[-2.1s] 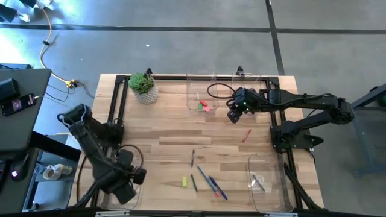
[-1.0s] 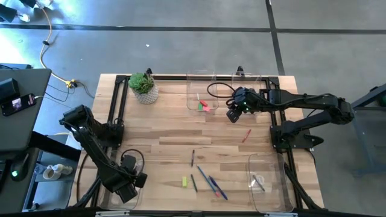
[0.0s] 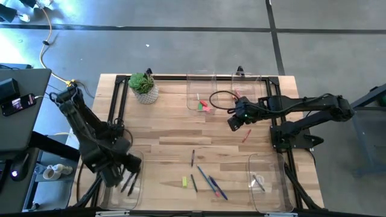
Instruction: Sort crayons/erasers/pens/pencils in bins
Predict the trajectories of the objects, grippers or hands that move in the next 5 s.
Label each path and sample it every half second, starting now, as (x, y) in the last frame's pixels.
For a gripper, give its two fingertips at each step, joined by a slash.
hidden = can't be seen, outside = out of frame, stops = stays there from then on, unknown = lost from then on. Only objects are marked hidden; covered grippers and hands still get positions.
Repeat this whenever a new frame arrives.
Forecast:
robot's left gripper: (130, 158)/(133, 159) (136, 135)/(139, 137) (144, 123)/(147, 126) (149, 120)/(153, 121) (149, 118)/(153, 120) stops
robot's right gripper: (231, 121)/(236, 118) (222, 127)/(226, 124) (217, 129)/(221, 126) (235, 127)/(237, 123) (246, 134)/(246, 129) (250, 137)/(248, 132) (249, 137)/(246, 133) (247, 139)/(244, 136) (248, 138)/(245, 135) (247, 137)/(246, 137) (245, 136)/(245, 136)

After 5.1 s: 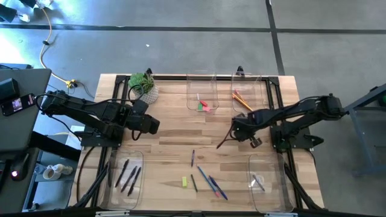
robot's left gripper: (149, 116)/(153, 118) (149, 115)/(153, 118) (150, 113)/(153, 116) (150, 111)/(153, 115) (153, 113)/(157, 115) (164, 121)/(167, 123) (173, 124)/(176, 126) (178, 138)/(181, 141) (178, 158)/(182, 161) (173, 173)/(177, 175) (169, 176)/(173, 178)
robot's right gripper: (242, 135)/(242, 135) (233, 130)/(233, 130) (237, 136)/(237, 136) (244, 151)/(244, 151) (257, 162)/(257, 162) (266, 170)/(266, 170) (264, 174)/(264, 174) (265, 185)/(265, 185) (267, 187)/(267, 187) (265, 184)/(265, 184) (264, 184)/(264, 180)

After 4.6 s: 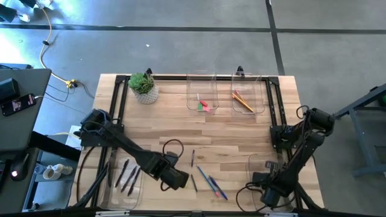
robot's left gripper: (172, 175)/(176, 177) (166, 174)/(169, 177) (149, 156)/(153, 159) (154, 145)/(159, 148) (158, 142)/(165, 146) (167, 145)/(175, 149) (177, 152)/(185, 155) (177, 163)/(185, 165) (176, 173)/(184, 175) (178, 176)/(186, 178) (179, 178)/(187, 180)
robot's right gripper: (265, 184)/(265, 183) (264, 185)/(265, 180) (265, 177)/(267, 173) (262, 166)/(266, 162) (260, 160)/(264, 157) (260, 154)/(263, 150) (260, 139)/(264, 135) (260, 136)/(263, 132) stops

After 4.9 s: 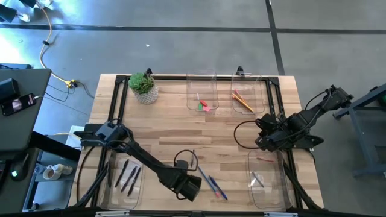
robot's left gripper: (180, 178)/(188, 180) (179, 181)/(186, 183) (175, 178)/(183, 182) (177, 178)/(180, 180) (179, 179)/(180, 180) (185, 167)/(187, 168) (194, 137)/(195, 138) (198, 117)/(199, 118) (197, 98)/(199, 99) stops
robot's right gripper: (259, 134)/(262, 130) (259, 134)/(263, 130) (259, 134)/(263, 130) (259, 134)/(263, 130) (256, 136)/(259, 132) (255, 136)/(258, 133) (253, 138)/(256, 134) (252, 135)/(256, 132) (250, 127)/(254, 124) (247, 120)/(251, 116) (238, 111)/(241, 107)

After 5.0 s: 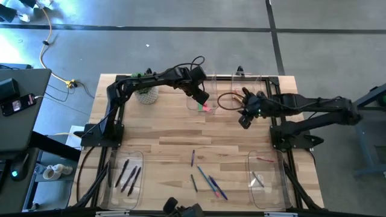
robot's left gripper: (196, 95)/(198, 97) (195, 92)/(199, 95) (188, 83)/(192, 87) (179, 99)/(183, 102) (171, 103)/(174, 106) (164, 102)/(167, 105) (159, 105)/(163, 109) stops
robot's right gripper: (238, 111)/(241, 107) (235, 105)/(238, 102) (229, 105)/(232, 101) (223, 105)/(225, 100) (222, 121)/(224, 116) (221, 140)/(224, 136) (218, 156)/(222, 153) (215, 174)/(219, 171) (217, 186)/(221, 182) (216, 189)/(220, 185) (221, 185)/(225, 182)

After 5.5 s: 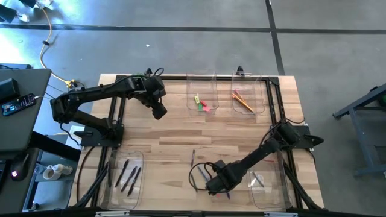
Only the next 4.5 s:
dark blue pen: (223, 186) (223, 185) (221, 183) hidden hidden (214, 135) (213, 120) (210, 116) (207, 112) (203, 111)
robot's left gripper: (160, 105)/(163, 109) (160, 105)/(163, 110) (162, 108)/(164, 113) (174, 118)/(173, 123) (179, 122)/(177, 127) (190, 120)/(188, 126) (198, 114)/(196, 121) (200, 108)/(200, 115) (200, 103)/(200, 111) (200, 100)/(200, 107)
robot's right gripper: (224, 182)/(225, 181) (223, 183)/(223, 182) (220, 178)/(221, 177) (212, 161)/(213, 161) (211, 148)/(212, 147) (214, 135)/(214, 134) (212, 121)/(213, 120) (209, 118)/(209, 116) (205, 112)/(205, 111) (202, 112)/(202, 111)

